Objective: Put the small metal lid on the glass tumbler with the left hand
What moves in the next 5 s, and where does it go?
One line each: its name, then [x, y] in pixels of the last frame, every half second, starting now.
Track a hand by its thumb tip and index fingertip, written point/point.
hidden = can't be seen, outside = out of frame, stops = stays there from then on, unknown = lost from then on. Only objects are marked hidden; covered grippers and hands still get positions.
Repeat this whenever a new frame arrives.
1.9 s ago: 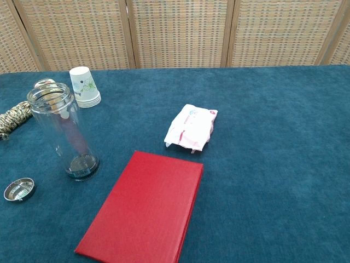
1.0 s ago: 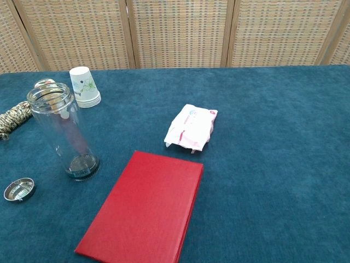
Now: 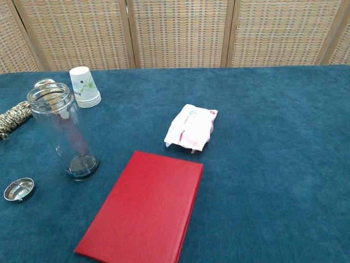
small round metal strainer lid: [20, 190] [20, 190] [20, 190] [20, 190] [20, 190] [20, 190] [20, 190] [19, 191] [16, 188] [8, 173] hidden
left robot hand: outside outside [0, 175]/[0, 164] [0, 182]/[7, 172] [2, 187]/[13, 178] [9, 187]/[20, 179] [13, 188]/[22, 181] [16, 186]/[17, 183] [14, 182]/[15, 181] [0, 168]/[2, 166] outside

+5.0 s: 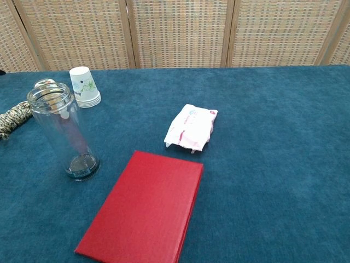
small round metal strainer lid: hidden [5, 88] [42, 75] [56, 80] [55, 84] [48, 88] [47, 91] [47, 91] [48, 94] [50, 98] [50, 98]
left robot hand: outside [0, 78]/[1, 78] [39, 63]/[40, 63] [52, 68]/[54, 68] [52, 76]/[55, 76] [48, 78]/[52, 78] [48, 81]/[53, 82] [47, 81]/[68, 69] [47, 83]/[72, 64] [45, 86]/[71, 56] [38, 73]/[65, 39]

